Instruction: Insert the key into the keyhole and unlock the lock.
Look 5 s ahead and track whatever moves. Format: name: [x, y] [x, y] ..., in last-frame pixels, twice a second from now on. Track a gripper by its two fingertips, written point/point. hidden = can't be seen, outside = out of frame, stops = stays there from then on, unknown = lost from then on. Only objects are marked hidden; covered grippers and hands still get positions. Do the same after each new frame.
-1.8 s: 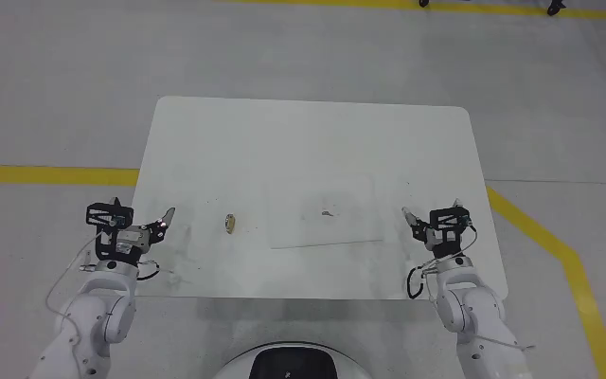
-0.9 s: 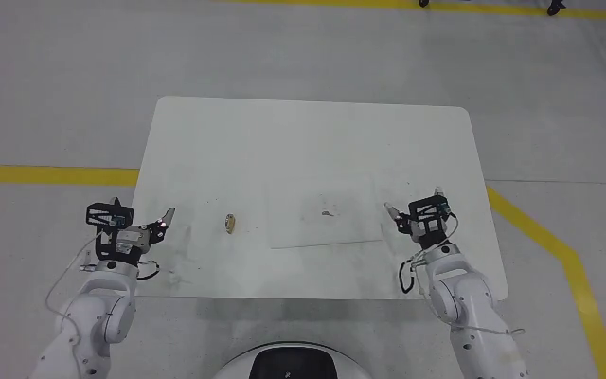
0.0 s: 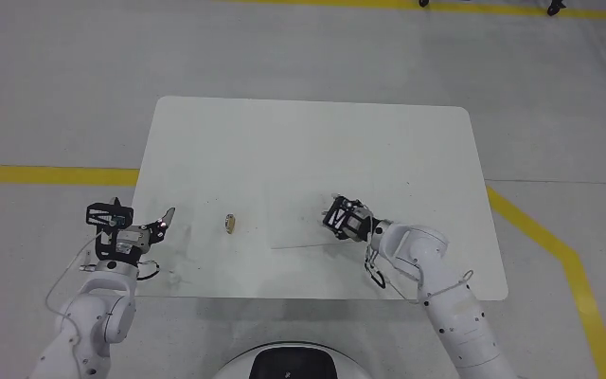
small silver key: [328, 213] hidden hidden [350, 185] [354, 185] [331, 184] [328, 181] [323, 182] [318, 184] stops
robot's left gripper: [112, 200]/[177, 210] [112, 200]/[177, 210] [112, 200]/[177, 210] [112, 200]/[177, 210] [108, 199]/[174, 209] [193, 170]/[234, 206] [222, 164]/[253, 202] [285, 187]/[282, 216] [309, 191]/[312, 204] [315, 186]/[320, 197] [316, 187]/[316, 188]
robot's right gripper: [319, 225]/[338, 194] [321, 218]/[327, 207] [331, 198]/[331, 197] [342, 179]/[342, 179] [358, 180]/[358, 180] [336, 176]/[336, 176] [340, 170]/[340, 170] [324, 178]/[324, 178] stops

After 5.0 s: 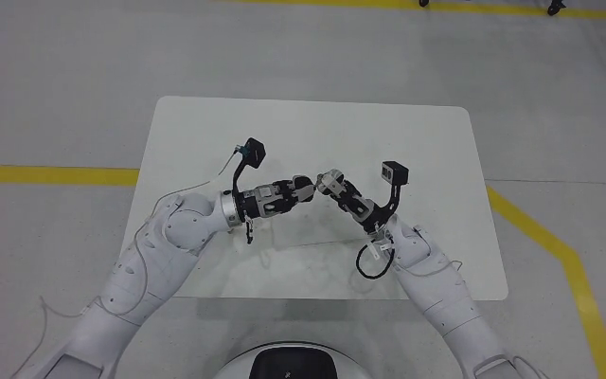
small silver key: [316, 184] [310, 183] [300, 197] [293, 209] [293, 211] [307, 191] [320, 173] stops
robot's left gripper: [316, 187]/[316, 188] [303, 184]/[304, 184] [287, 192]/[287, 192] [288, 207]/[288, 207] [288, 209]/[288, 209] [267, 185]/[281, 201] [215, 205]/[253, 229] [214, 217]/[251, 235] [223, 221]/[241, 228] [233, 220]/[233, 220] [225, 211]/[246, 220]
robot's right gripper: [323, 176]/[323, 176] [318, 183]/[318, 182] [308, 203]/[306, 192] [298, 212]/[297, 205] [294, 214]/[293, 214] [303, 199]/[303, 199] [322, 177]/[322, 176] stops

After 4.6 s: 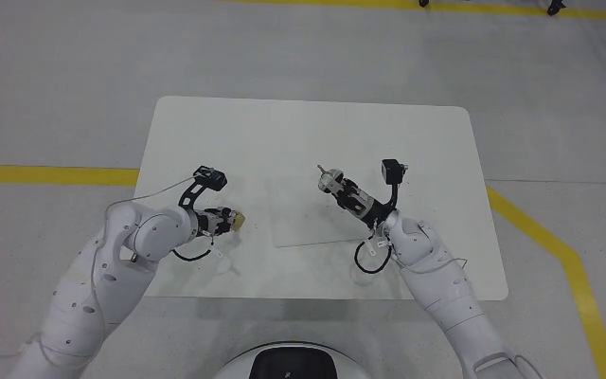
small silver key: [323, 171] [323, 171] [323, 171] [323, 171] [323, 171] [323, 171] [322, 169] [320, 168] [299, 167] [289, 174] [291, 172]
brass padlock: [235, 220] [236, 221] [238, 221] [238, 222] [238, 221] [240, 212] [256, 204] [276, 195] [288, 203] [280, 191] [278, 190]
robot's left gripper: [233, 218]/[233, 218] [225, 210]/[247, 220] [231, 212]/[248, 220] [230, 213]/[245, 221] [234, 216]/[241, 220] [236, 213]/[237, 213] [256, 175]/[256, 175] [271, 190]/[271, 190] [284, 196]/[284, 197] [280, 183]/[280, 183] [279, 182]/[279, 182]
robot's right gripper: [322, 177]/[322, 176] [322, 177]/[322, 176] [322, 177]/[322, 176] [322, 177]/[322, 176] [322, 177]/[322, 176] [322, 177]/[322, 176] [322, 177]/[322, 176] [319, 173]/[319, 173] [299, 173]/[299, 173] [290, 180]/[290, 180] [291, 178]/[291, 178]

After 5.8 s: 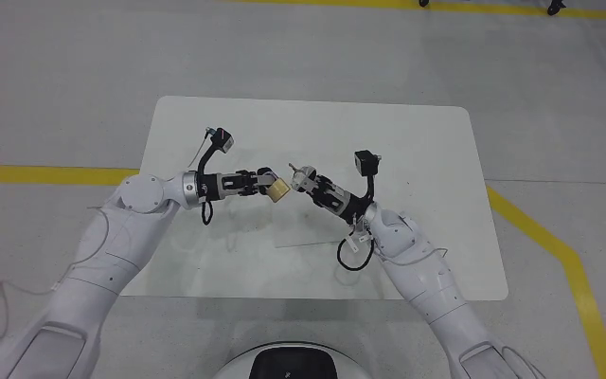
small silver key: [294, 169] [304, 169] [321, 163] [338, 155] [340, 154] [330, 163] [323, 177] [321, 186] stops
brass padlock: [276, 188] [277, 187] [277, 186] [282, 170] [291, 153] [300, 156] [305, 164] [309, 173] stops
robot's left gripper: [277, 178]/[277, 178] [283, 175]/[283, 175] [284, 176]/[284, 176] [283, 145]/[282, 145] [304, 150]/[304, 150] [305, 151]/[305, 151] [313, 163]/[313, 163] [314, 170]/[314, 170] [314, 174]/[314, 173] stops
robot's right gripper: [294, 175]/[294, 175] [293, 179]/[293, 179] [329, 166]/[329, 165] [349, 161]/[349, 161] [335, 161]/[335, 162] [332, 164]/[332, 164] [318, 185]/[318, 185] [321, 190]/[321, 190] stops

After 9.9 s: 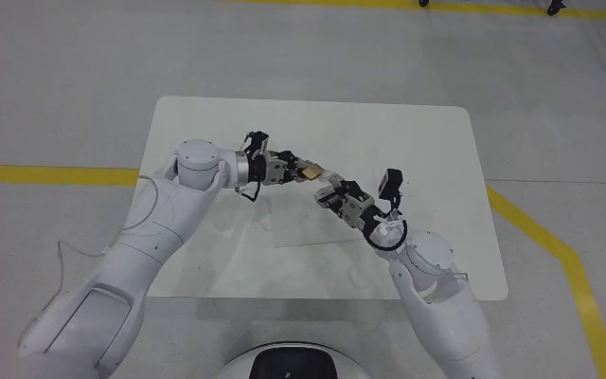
small silver key: [320, 176] [314, 167] [306, 162] [306, 173] [309, 180] [311, 184] stops
brass padlock: [311, 171] [304, 161] [296, 156] [297, 166] [300, 172] [302, 176] stops
robot's left gripper: [311, 167]/[312, 167] [310, 163]/[310, 163] [295, 152]/[295, 151] [295, 159]/[295, 158] [299, 165]/[299, 165] [301, 167]/[301, 167] stops
robot's right gripper: [327, 169]/[321, 190] [336, 160]/[323, 205] [349, 158]/[316, 205] [315, 173]/[306, 195] [315, 176]/[308, 193] [312, 187]/[312, 188] [312, 188]/[312, 189] [315, 188]/[315, 188] [322, 187]/[321, 187] [337, 168]/[319, 211] [316, 178]/[309, 196]

